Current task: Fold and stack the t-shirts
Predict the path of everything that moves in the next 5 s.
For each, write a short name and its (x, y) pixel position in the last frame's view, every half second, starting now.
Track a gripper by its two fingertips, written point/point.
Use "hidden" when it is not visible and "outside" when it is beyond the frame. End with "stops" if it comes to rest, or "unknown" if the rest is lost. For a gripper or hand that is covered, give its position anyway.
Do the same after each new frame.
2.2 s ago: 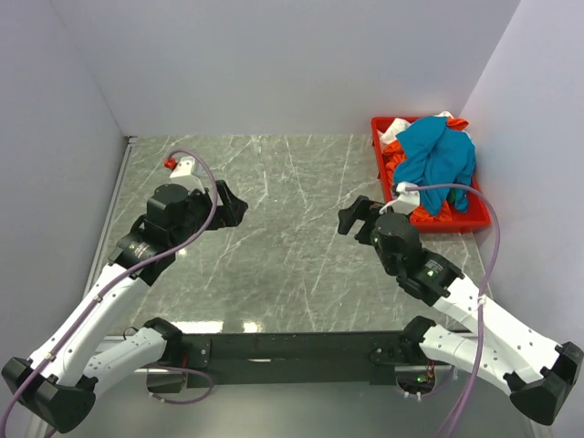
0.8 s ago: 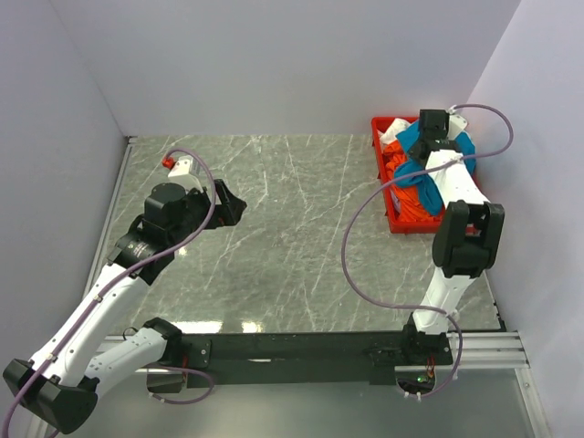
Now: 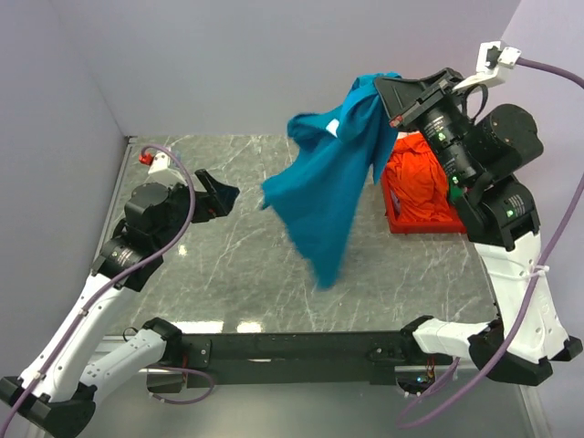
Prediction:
teal t-shirt: (330, 173) (273, 264) (274, 263) (275, 262) (275, 262) (284, 252) (284, 261) (284, 263) (284, 263) (280, 261) (286, 170)
robot's left gripper: (210, 194)/(237, 189) (219, 219)/(240, 212) (209, 255)/(222, 243) (178, 254)/(191, 236) (178, 253)/(191, 235) (197, 254)/(209, 241) (211, 261)/(220, 251) (207, 249)/(217, 241) (213, 245)/(222, 238) (214, 236)/(214, 236) (162, 84)/(162, 84)
robot's right gripper: (373, 76)/(373, 76) (354, 203)/(368, 210) (273, 194)/(291, 194) (231, 236)/(248, 229) (242, 235)/(242, 235) (313, 167)/(313, 167) (360, 224)/(360, 224) (356, 223)/(356, 223) (355, 223)/(355, 223) (351, 219)/(351, 219) (365, 78)/(365, 78)

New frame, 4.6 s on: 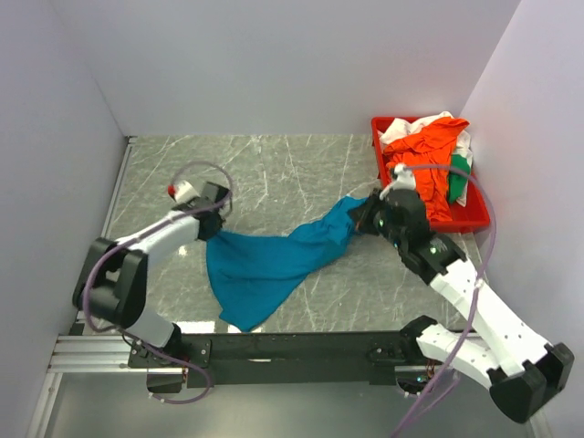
teal t-shirt: (279, 261) (287, 155) (275, 151) (252, 214) (266, 230) (265, 140) (254, 111) (254, 165) (257, 208) stops
robot's left gripper: (210, 228)/(210, 228) (155, 67)/(155, 67) (146, 137)/(146, 137) (144, 183)/(144, 183) (119, 143)/(119, 143) (143, 72)/(143, 72) (125, 95)/(125, 95) (173, 239)/(174, 239) (160, 249)/(163, 244) (163, 254)/(165, 249) (170, 226)/(171, 224)
robot's right gripper: (351, 211)/(351, 211) (372, 58)/(372, 58) (366, 132)/(366, 132) (386, 195)/(386, 195) (404, 147)/(404, 147) (354, 54)/(354, 54) (359, 93)/(359, 93) (328, 258)/(338, 264) (340, 234)/(355, 242) (323, 228)/(340, 232) (312, 204)/(329, 207)

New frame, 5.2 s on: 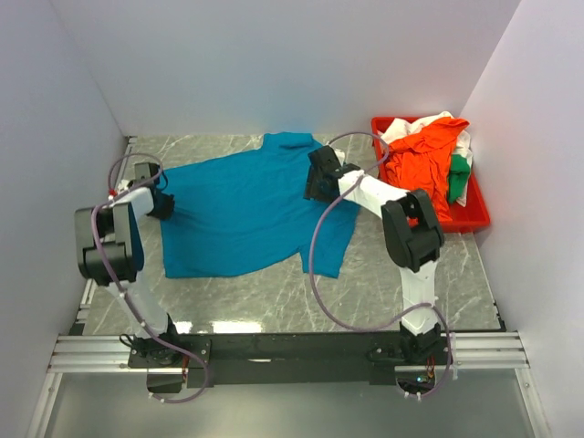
robot's left gripper: (171, 214)/(171, 212) (165, 184)/(165, 183) (157, 195)/(162, 185) (155, 220)/(158, 213) (158, 237)/(160, 230) (153, 248)/(156, 241) (152, 263)/(155, 253) (152, 276)/(154, 267) (147, 272)/(151, 260) (149, 262)/(149, 262) (147, 254)/(147, 254)
robot's right gripper: (310, 198)/(326, 202) (300, 171)/(315, 175) (306, 164)/(321, 169) (294, 197)/(311, 200) (291, 213)/(307, 215) (293, 215)/(309, 217) (295, 215)/(311, 218) (296, 217)/(311, 219) (296, 217)/(311, 219) (297, 216)/(312, 218) (295, 223)/(311, 224)

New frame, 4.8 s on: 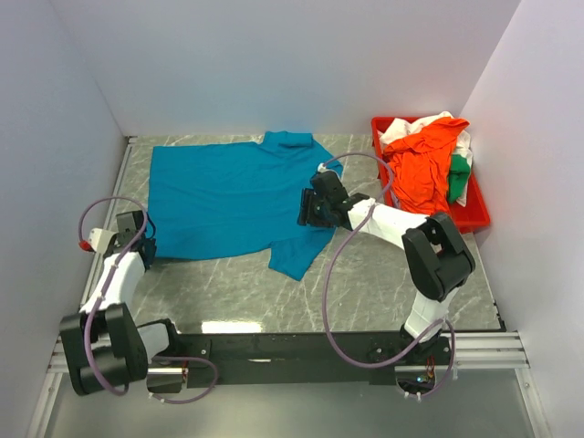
robot's left gripper: (146, 255)/(146, 255) (151, 256)/(151, 256) (157, 258)/(157, 258) stops
robot's right gripper: (298, 221)/(313, 223) (291, 229)/(307, 229) (292, 246)/(309, 245) (283, 260)/(296, 258) (282, 264)/(294, 261) (288, 266)/(292, 265) (296, 270)/(297, 270) (317, 278)/(317, 278) (328, 286)/(343, 288) (336, 251)/(348, 256) (330, 252)/(340, 257)

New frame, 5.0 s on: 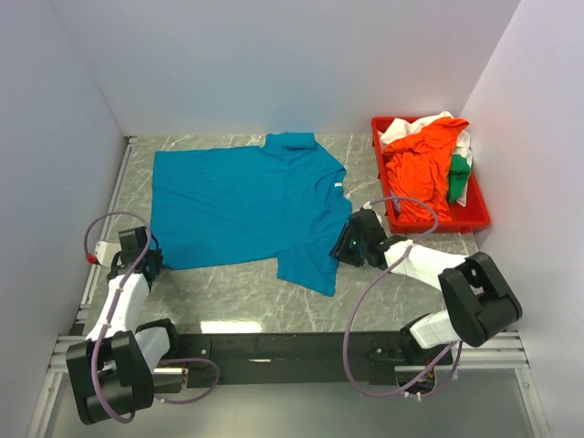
robot's left gripper: (155, 261)/(155, 261) (150, 264)/(150, 264) (145, 267)/(145, 267) (146, 251)/(146, 251) (151, 229)/(151, 229) (153, 218)/(153, 218) (157, 212)/(157, 212) (156, 215)/(162, 206) (156, 218)/(163, 203) (162, 225)/(169, 210) (164, 225)/(170, 210)
robot's right gripper: (331, 253)/(339, 257) (337, 247)/(337, 247) (346, 254)/(346, 254) (339, 231)/(339, 231) (322, 199)/(322, 199) (333, 194)/(333, 194) (335, 195)/(335, 195) (334, 195)/(345, 200) (332, 217)/(344, 221) (332, 224)/(344, 228) (337, 217)/(347, 222)

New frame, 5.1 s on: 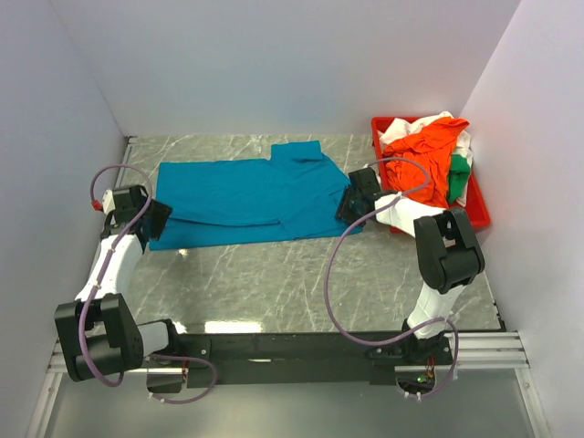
robot's left gripper: (164, 225)/(170, 210) (164, 222)/(171, 207) (167, 218)/(173, 205) (169, 210)/(174, 197) (169, 208)/(176, 194) (172, 210)/(178, 195) (173, 217)/(178, 203) (168, 228)/(174, 214) (166, 237)/(171, 225) (159, 243)/(164, 227) (164, 256)/(169, 241)
robot's right gripper: (336, 218)/(347, 222) (340, 221)/(340, 221) (324, 178)/(324, 178) (311, 169)/(311, 169) (315, 154)/(316, 154) (321, 175)/(330, 183) (349, 195)/(360, 201) (349, 215)/(360, 220) (359, 226)/(359, 226) (361, 237)/(372, 241) (349, 239)/(360, 245)

